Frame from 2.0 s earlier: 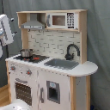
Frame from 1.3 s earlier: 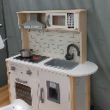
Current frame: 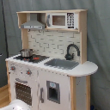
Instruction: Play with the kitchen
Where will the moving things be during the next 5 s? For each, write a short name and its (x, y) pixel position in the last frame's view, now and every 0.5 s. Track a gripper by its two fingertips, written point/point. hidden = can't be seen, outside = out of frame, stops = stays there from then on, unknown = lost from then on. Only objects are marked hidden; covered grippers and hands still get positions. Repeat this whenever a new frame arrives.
white robot gripper: (0, 41)/(2, 55) (4, 41)/(5, 55) (8, 40)/(8, 53) (11, 38)/(11, 50) (15, 36)/(14, 48) (15, 36)/(13, 47) (15, 36)/(13, 47) (14, 36)/(12, 47) (13, 36)/(11, 47) (16, 37)/(13, 46) (19, 38)/(16, 47)

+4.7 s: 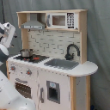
white robot gripper: (17, 37)/(14, 47) (21, 38)/(18, 47) (24, 40)/(21, 48) (26, 42)/(23, 49) (26, 43)/(24, 51) (26, 44)/(24, 51) (26, 45)/(24, 52) (26, 46)/(23, 52) (25, 46)/(23, 53) (26, 47)/(24, 53) (26, 49)/(24, 54)

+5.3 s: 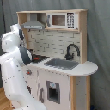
small silver pot: (26, 53) (27, 53) (27, 53) (29, 52) (31, 51) (34, 50) (39, 51) (41, 52) (43, 54) (45, 56) (46, 58)
white robot gripper: (26, 50)/(24, 54) (26, 51)/(25, 53) (26, 51)/(26, 52) (28, 50)/(27, 51) (30, 49)/(29, 50) (33, 48)/(32, 50) (37, 49)/(36, 51) (39, 50)/(39, 51) (41, 52)/(40, 53) (43, 53)/(42, 55) (44, 56)/(43, 57)

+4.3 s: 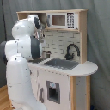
small silver pot: (44, 55) (46, 57) (47, 59) (49, 61) (53, 59) (56, 57) (58, 59) (59, 63) (59, 65) stops
white robot gripper: (42, 53)/(41, 54) (43, 55)/(42, 56) (45, 57)/(44, 58) (46, 59)/(45, 60) (49, 58)/(48, 59) (53, 57)/(52, 58) (56, 59)/(55, 61) (56, 62)/(52, 65) (55, 56)/(49, 61) (49, 49)/(43, 54) (41, 45)/(35, 50)

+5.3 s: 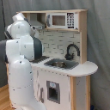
white robot gripper: (36, 43)/(30, 49) (29, 43)/(24, 48) (23, 43)/(17, 49) (16, 46)/(11, 51) (12, 48)/(7, 53) (9, 49)/(5, 55) (7, 52)/(3, 58) (5, 56)/(2, 62) (5, 57)/(2, 63) stops

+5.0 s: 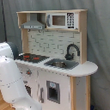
white robot gripper: (5, 57)/(2, 63) (7, 57)/(4, 64) (10, 58)/(7, 64) (12, 58)/(9, 65) (16, 59)/(13, 66) (19, 60)/(16, 67) (22, 61)/(20, 68) (25, 62)/(22, 70) (26, 64)/(24, 71) (27, 65)/(25, 73) (27, 66)/(25, 74)

